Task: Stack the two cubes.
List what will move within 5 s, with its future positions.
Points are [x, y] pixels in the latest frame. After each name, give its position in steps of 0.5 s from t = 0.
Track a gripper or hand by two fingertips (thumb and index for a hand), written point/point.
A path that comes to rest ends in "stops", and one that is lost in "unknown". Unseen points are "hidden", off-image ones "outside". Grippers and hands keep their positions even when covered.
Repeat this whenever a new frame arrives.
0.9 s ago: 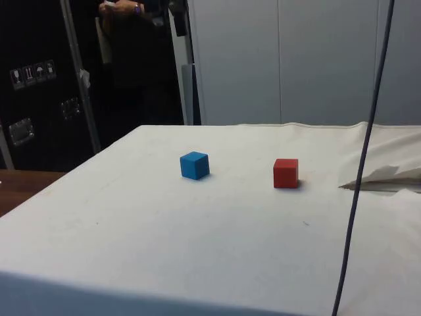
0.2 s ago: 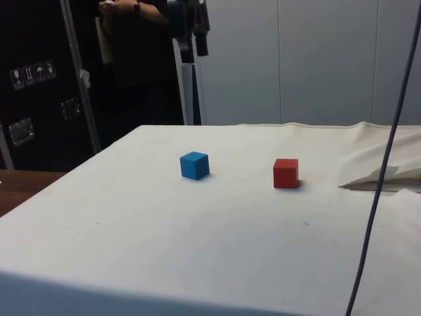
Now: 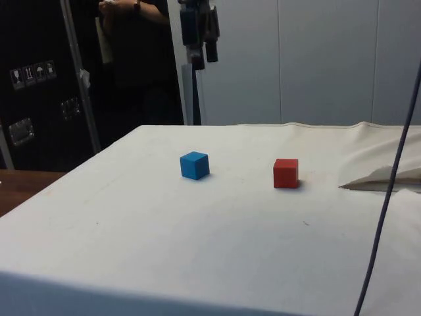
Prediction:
red cube: [286, 173] [286, 173] [286, 173] [286, 173] [286, 173] [286, 173] [286, 173] [286, 173] [286, 172] [285, 170] [271, 147]
robot gripper: [199, 69]/[212, 61] [225, 80]/[236, 71] [248, 93]/[256, 82] [267, 109]/[272, 97] [285, 125]/[288, 112] [289, 145]/[291, 130] [289, 165]/[291, 149] [287, 178]/[289, 163] [287, 180]/[289, 167] [285, 177]/[287, 168] [271, 154]/[274, 145]
hand on the left: [105, 2]/[109, 5] outside outside outside [111, 70]/[111, 76] [106, 73]/[105, 78] [102, 73]/[99, 78] [100, 70]/[95, 76] [105, 70]/[100, 76] stops

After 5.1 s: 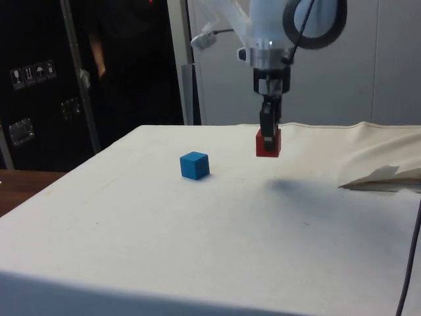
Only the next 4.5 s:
red cube: [268, 143] [255, 127] [232, 120] [213, 122] [197, 127] [193, 138] [193, 142] [193, 145] stops
robot gripper: [268, 149]/[272, 141] [254, 134]/[259, 126] [230, 126]/[236, 118] [211, 128]/[217, 121] [194, 133]/[201, 126] [191, 144]/[199, 137] [191, 148]/[199, 141] [190, 151]/[198, 143] [190, 152]/[198, 144] [187, 151]/[200, 142]
hand on the left: [105, 71]/[101, 78] [106, 68]/[101, 74] [111, 3]/[114, 5] [115, 2]/[119, 4] [119, 14]/[122, 16] [122, 77]/[121, 83] [121, 76]/[118, 83] [118, 74]/[113, 81] [111, 71]/[107, 78] [107, 71]/[103, 78]
hand on the right: outside outside [118, 1]/[115, 3] [123, 1]/[119, 3] [126, 2]/[122, 5] [124, 11]/[120, 16] outside outside outside outside

